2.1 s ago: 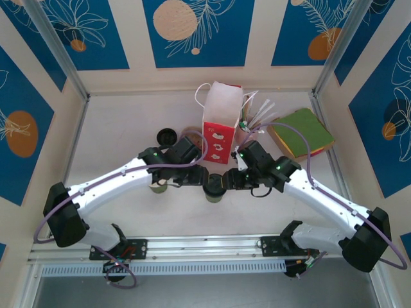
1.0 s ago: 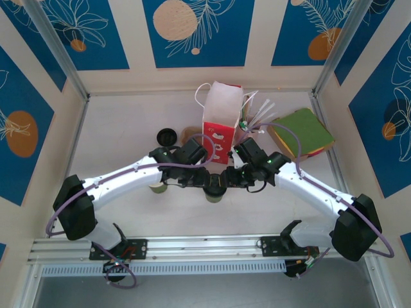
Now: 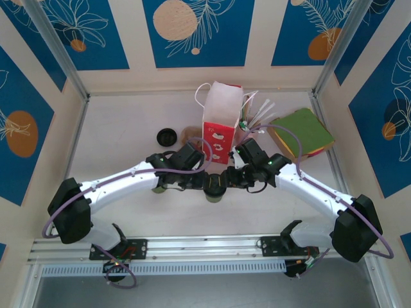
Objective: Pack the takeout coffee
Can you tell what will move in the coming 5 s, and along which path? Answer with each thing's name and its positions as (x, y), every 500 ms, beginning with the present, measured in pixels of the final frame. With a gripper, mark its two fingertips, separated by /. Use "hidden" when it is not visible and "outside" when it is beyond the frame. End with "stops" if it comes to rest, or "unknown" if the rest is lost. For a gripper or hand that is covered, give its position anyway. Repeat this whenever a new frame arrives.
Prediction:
robot's right gripper: (222, 184)/(228, 184) (221, 177)/(228, 178) (217, 173)/(224, 174) (215, 173)/(222, 174) (216, 174)/(222, 175) (217, 174)/(223, 175) (223, 177)/(231, 177) (225, 186)/(231, 186) (225, 187)/(228, 187) stops

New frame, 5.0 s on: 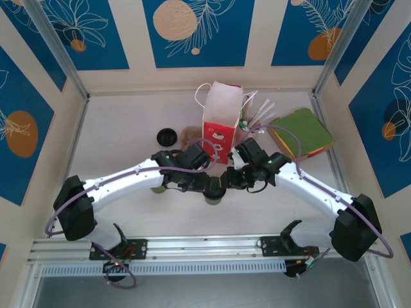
robot's right gripper: (223, 186)/(226, 186) (222, 186)/(227, 186) (225, 190)/(233, 190) (221, 190)/(230, 190) (221, 190)/(226, 191) (220, 191)/(224, 192) (220, 191)/(224, 192) (219, 189)/(225, 190) (217, 188)/(225, 189) (215, 191)/(224, 191) (216, 191)/(223, 192)

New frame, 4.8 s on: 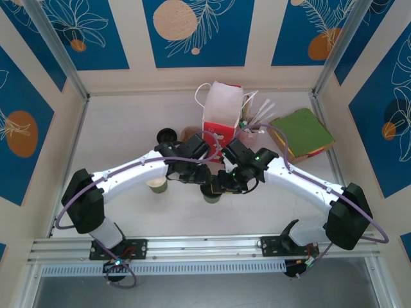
red and white paper bag: (221, 122) (221, 122) (221, 122) (221, 122) (221, 122) (221, 122) (221, 122) (220, 121) (221, 124) (226, 132) (230, 137)
robot's left gripper: (201, 180)/(206, 181) (201, 181)/(206, 181) (200, 181)/(205, 181) (198, 174)/(209, 174) (185, 160)/(208, 161) (173, 144)/(198, 143) (167, 139)/(190, 139) (166, 139)/(188, 139) (165, 140)/(186, 139) (168, 140)/(188, 139) (170, 143)/(189, 142)
robot's right gripper: (216, 191)/(223, 191) (216, 192)/(223, 192) (215, 190)/(222, 191) (217, 184)/(227, 184) (229, 163)/(249, 165) (236, 151)/(257, 155) (233, 135)/(256, 142) (234, 116)/(246, 120) (234, 117)/(238, 118) (244, 130)/(247, 130) (253, 136)/(255, 136)

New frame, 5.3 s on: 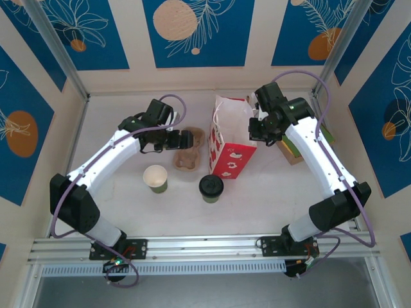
red and white paper bag: (231, 137) (231, 137) (228, 137) (233, 138) (238, 141) stops
robot's left gripper: (170, 144)/(189, 143) (172, 145)/(190, 143) (182, 148)/(195, 147) (201, 155)/(214, 156) (211, 158)/(223, 159) (202, 153)/(217, 154) (174, 146)/(196, 146) (145, 147)/(169, 142) (130, 152)/(153, 145) (123, 160)/(148, 153) (123, 163)/(148, 157)
robot's right gripper: (255, 137)/(258, 137) (253, 138)/(255, 138) (249, 136)/(251, 137) (255, 133)/(257, 133) (265, 137)/(268, 137) (258, 138)/(271, 138) (248, 127)/(266, 127) (210, 122)/(227, 118) (181, 126)/(198, 121) (175, 134)/(189, 133) (178, 139)/(190, 139)

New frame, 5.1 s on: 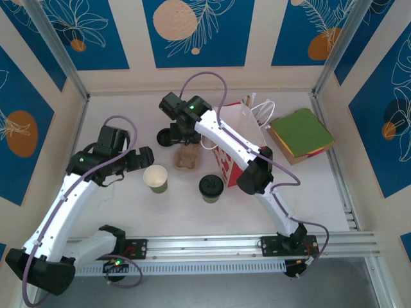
robot's left gripper: (123, 163)/(148, 157) (123, 164)/(148, 158) (124, 168)/(148, 162) (124, 168)/(149, 162) (125, 168)/(149, 162) (126, 168)/(149, 162) (127, 167)/(151, 161) (132, 165)/(154, 158) (151, 148)/(160, 139) (167, 137)/(171, 127) (171, 134)/(174, 125)
robot's right gripper: (178, 141)/(191, 140) (182, 145)/(193, 145) (186, 146)/(195, 148) (185, 148)/(194, 150) (186, 147)/(195, 149) (187, 148)/(194, 149) (188, 147)/(195, 148) (187, 145)/(193, 146) stops

